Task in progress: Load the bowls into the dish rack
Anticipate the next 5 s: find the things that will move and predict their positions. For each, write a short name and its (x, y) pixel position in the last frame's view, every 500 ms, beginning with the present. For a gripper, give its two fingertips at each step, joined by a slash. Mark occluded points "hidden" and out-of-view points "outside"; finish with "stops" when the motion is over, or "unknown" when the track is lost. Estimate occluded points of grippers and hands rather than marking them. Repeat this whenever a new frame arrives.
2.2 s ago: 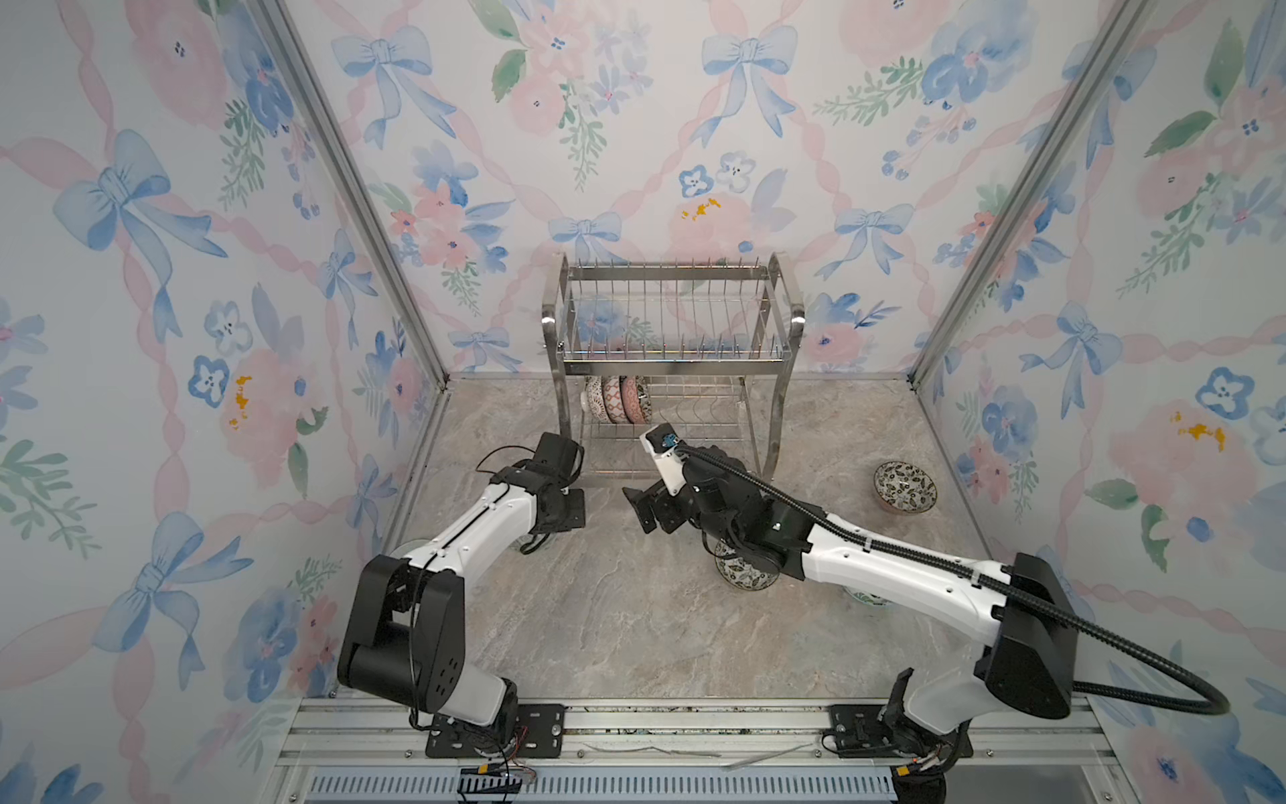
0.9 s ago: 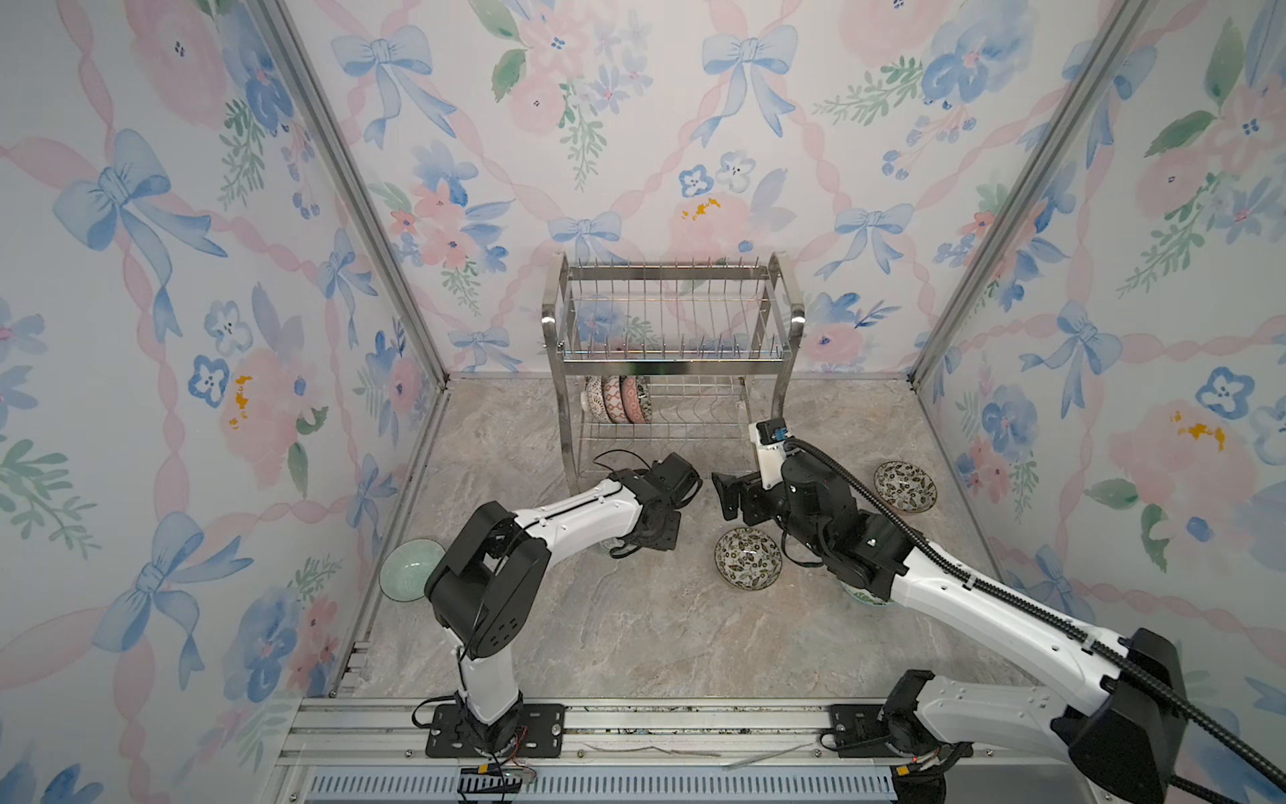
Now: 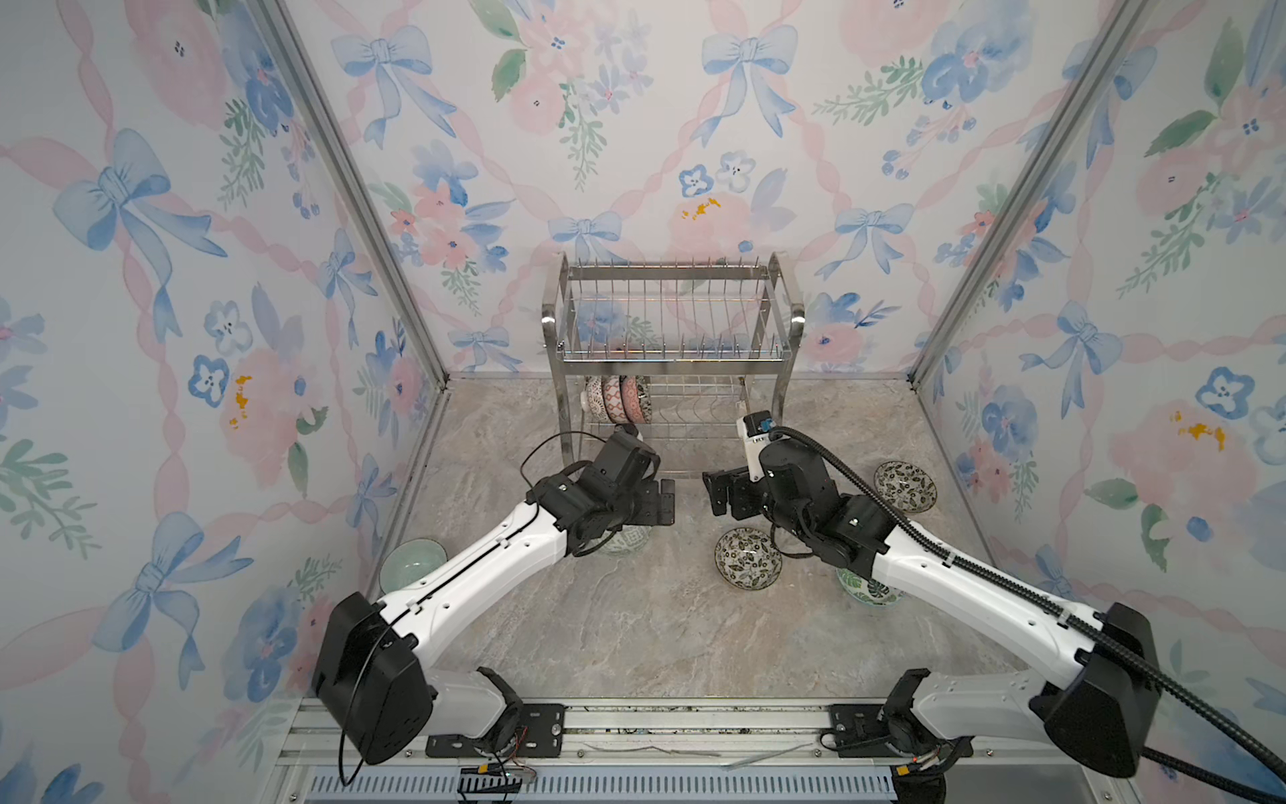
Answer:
grey-green patterned bowl: (617, 527) (617, 527) hidden (617, 527) (617, 527) (617, 527) hidden hidden (665, 418) (668, 410) (682, 406)
robot's left gripper: (619, 498)/(672, 499) (549, 521)/(590, 502) (542, 529)/(570, 502) (532, 535)/(556, 505) (527, 529)/(553, 501) (515, 519)/(540, 492) (515, 519)/(539, 492) (517, 520)/(539, 492) (540, 521)/(563, 497) (563, 517)/(589, 498) (567, 518)/(594, 502)
robot's right gripper: (704, 477)/(753, 464) (627, 525)/(673, 501) (579, 549)/(625, 519) (577, 553)/(608, 532) (589, 550)/(602, 541) (594, 537)/(598, 534) (598, 535)/(602, 532) (597, 530)/(601, 528) (632, 446)/(635, 445) (645, 419)/(648, 418) (658, 411)/(661, 412)

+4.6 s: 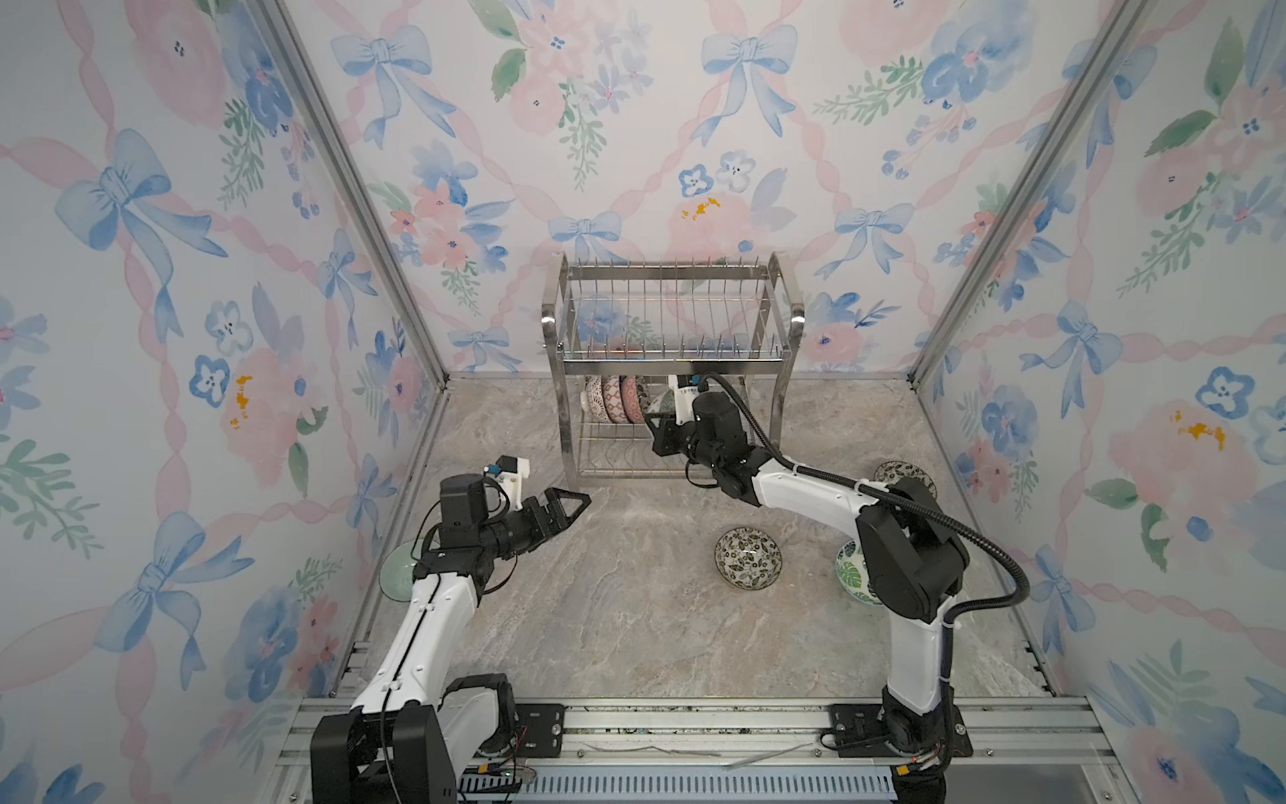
robot's right gripper: (647, 416)/(651, 416) (663, 410)/(666, 410) (651, 394)/(654, 395) (644, 382)/(645, 382) (642, 384)/(643, 385) (644, 387)/(647, 388) (641, 393)/(650, 395) (647, 392)/(660, 396) (649, 407)/(666, 411) (649, 419)/(668, 422) (639, 438)/(667, 434)

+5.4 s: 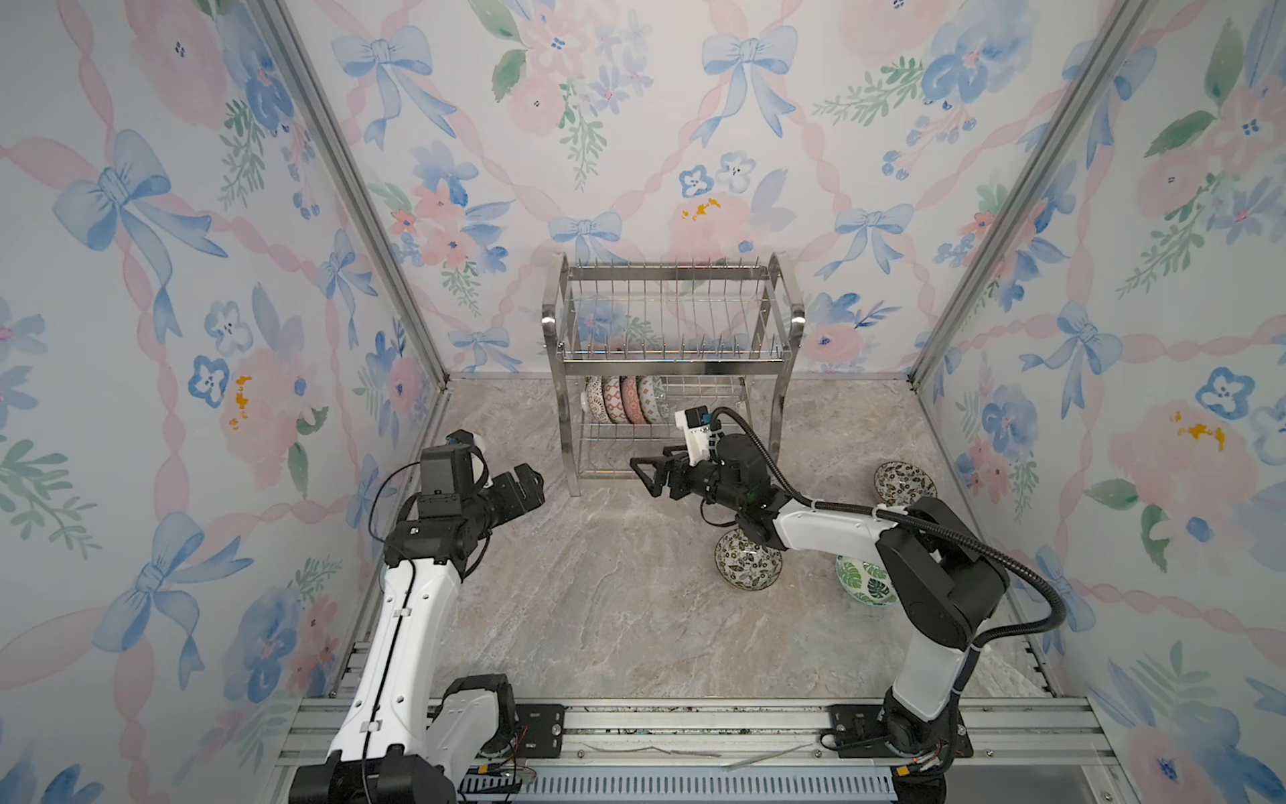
plain mint green bowl: hidden hidden hidden hidden hidden (481, 563) (553, 563) (579, 552) (587, 545) stops
robot's left gripper: (494, 502)/(541, 479) (433, 549)/(482, 513) (417, 573)/(460, 534) (436, 576)/(466, 549) (443, 555)/(445, 553) (520, 534)/(524, 533) (584, 564)/(588, 563) (609, 548)/(615, 548) (611, 535)/(630, 535) (557, 501)/(611, 489) (521, 530)/(564, 501)
robot's right gripper: (631, 463)/(662, 451) (612, 509)/(644, 489) (613, 517)/(646, 496) (615, 519)/(648, 498) (616, 517)/(648, 497) (648, 499)/(682, 486) (673, 479)/(709, 473) (689, 471)/(726, 470) (691, 470)/(728, 471) (666, 484)/(704, 479) (603, 535)/(644, 515)

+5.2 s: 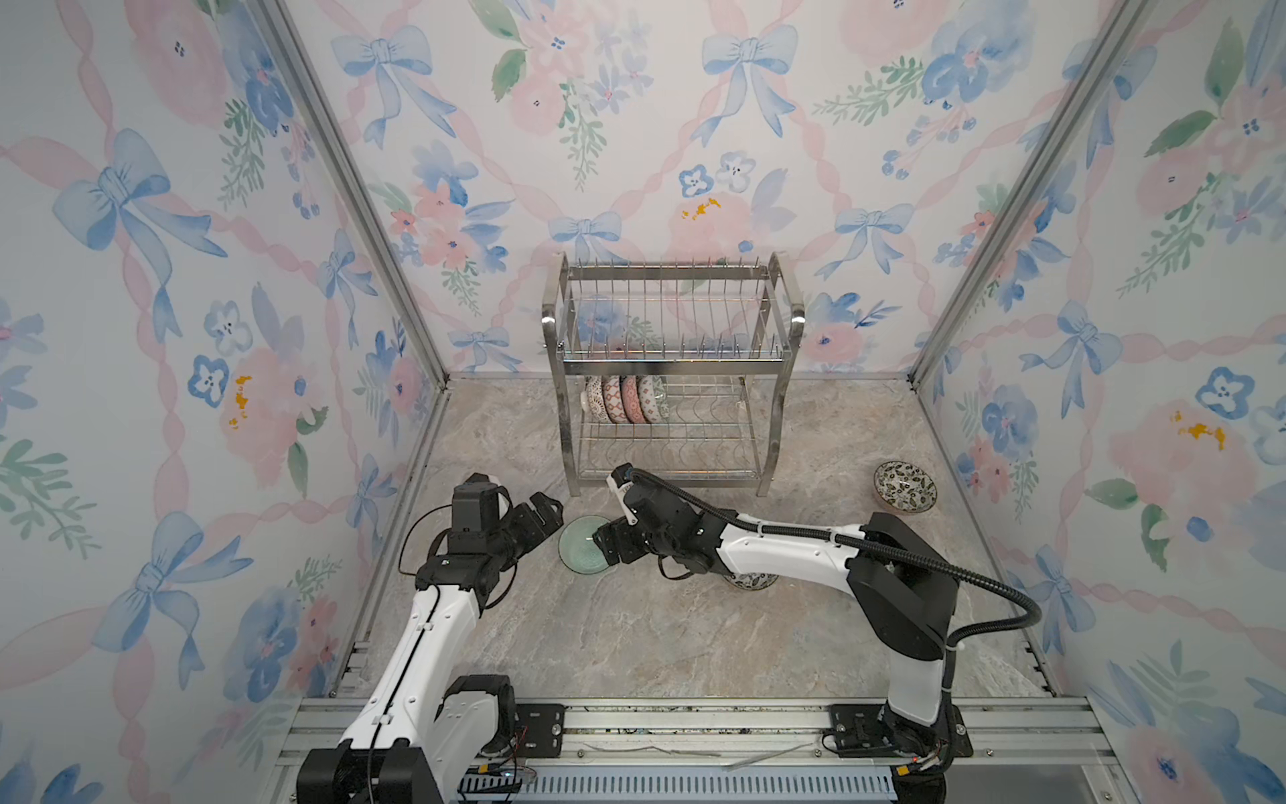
plain mint green bowl: (587, 545) (587, 546) (598, 545) (644, 535) (670, 532) (677, 535) (677, 535) hidden hidden (655, 478) (643, 458)
robot's left gripper: (524, 536)/(561, 506) (534, 538)/(565, 509) (535, 537)/(564, 508) (542, 537)/(571, 509) (550, 539)/(579, 512) (553, 541)/(582, 515) (556, 543)/(586, 517) (556, 543)/(585, 517) (555, 543)/(585, 517) (556, 543)/(586, 517) (564, 533)/(591, 510)
robot's right gripper: (594, 539)/(631, 520) (602, 542)/(627, 528) (610, 531)/(614, 529) (675, 521)/(678, 520) (690, 522)/(694, 521) (698, 534)/(714, 527) (676, 523)/(702, 508) (642, 557)/(663, 541) (651, 558)/(658, 552) (639, 531)/(643, 529) (634, 448)/(637, 447)

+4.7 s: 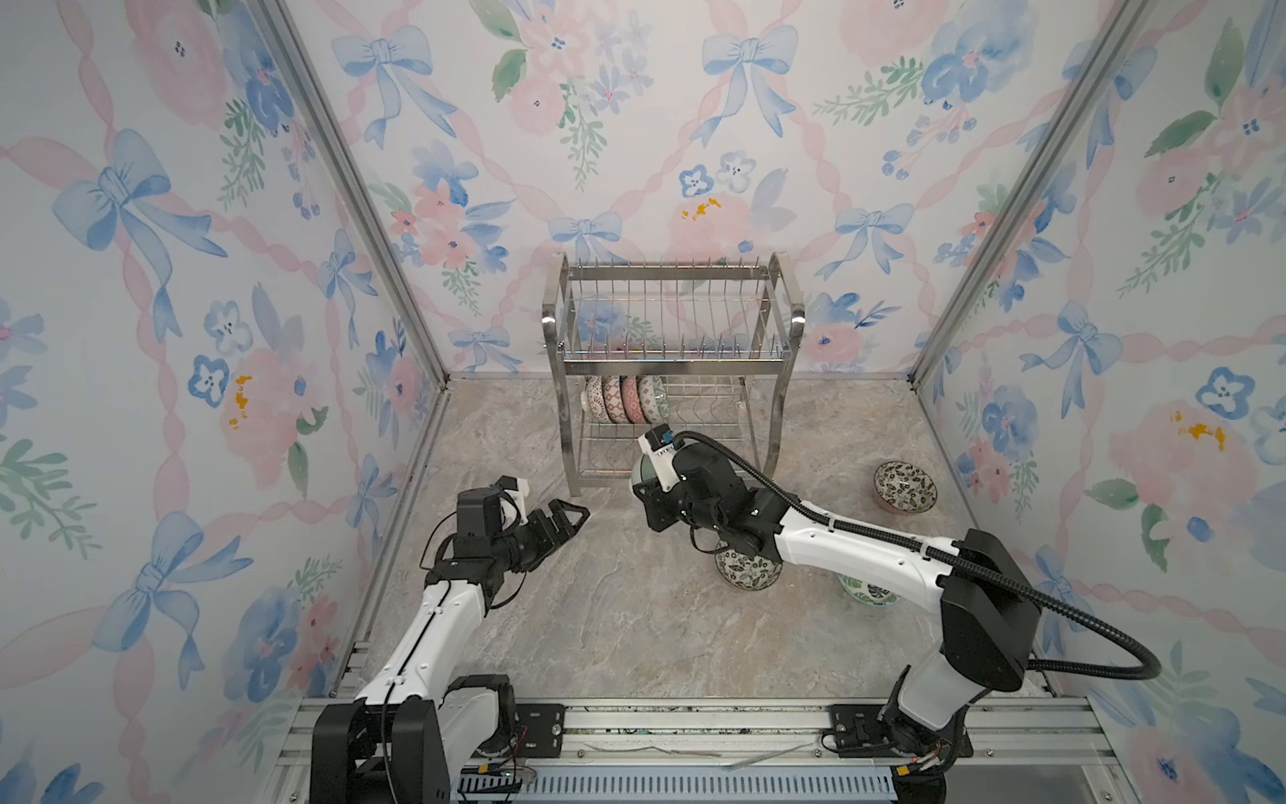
plain mint green bowl: (655, 478) (635, 444) (615, 442) (596, 441) stops
robot's right gripper: (635, 488)/(639, 487) (621, 448)/(623, 448) (598, 441)/(600, 441) (586, 436)/(588, 437) (586, 438)/(588, 438) (588, 437)/(590, 437) (591, 432)/(592, 432) (593, 430)/(594, 431) (594, 438)/(598, 438) (595, 440)/(599, 440) (608, 448)/(614, 448)

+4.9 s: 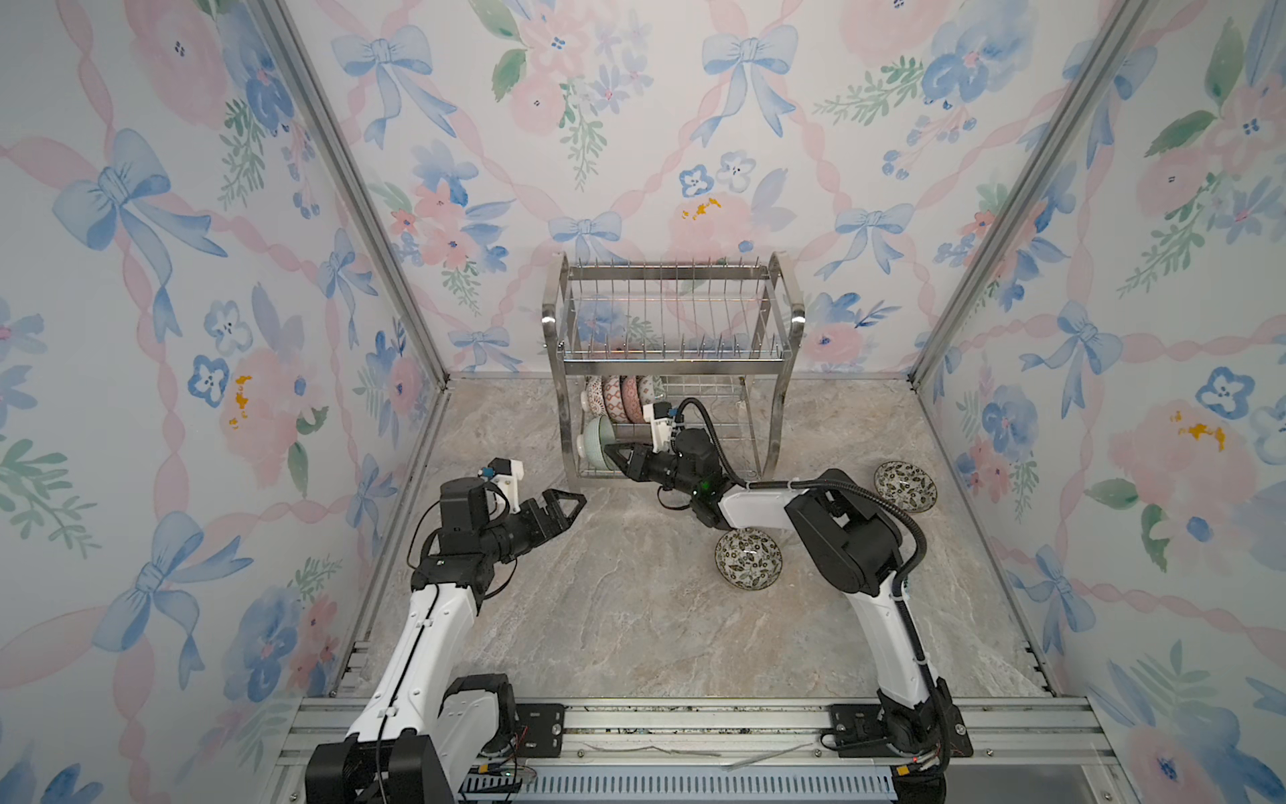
pink bowl with black floral interior: (748, 557) (748, 557) (748, 557) hidden hidden hidden hidden hidden hidden (699, 496) (672, 475)
robot's left gripper: (554, 519)/(584, 499) (561, 519)/(592, 503) (603, 539)/(642, 535) (610, 545)/(646, 534) (604, 554)/(639, 539) (605, 560)/(640, 545) (607, 557)/(643, 542) (612, 554)/(649, 540) (610, 550)/(646, 535) (607, 548)/(642, 532) (591, 547)/(621, 526)
robot's right gripper: (606, 447)/(612, 448) (633, 461)/(644, 460) (700, 497)/(729, 490) (706, 561)/(735, 548) (710, 577)/(728, 568) (716, 564)/(721, 561) (709, 551)/(714, 548) (696, 535)/(700, 532) (688, 530)/(693, 528) (673, 509)/(677, 507) (642, 482)/(646, 481)

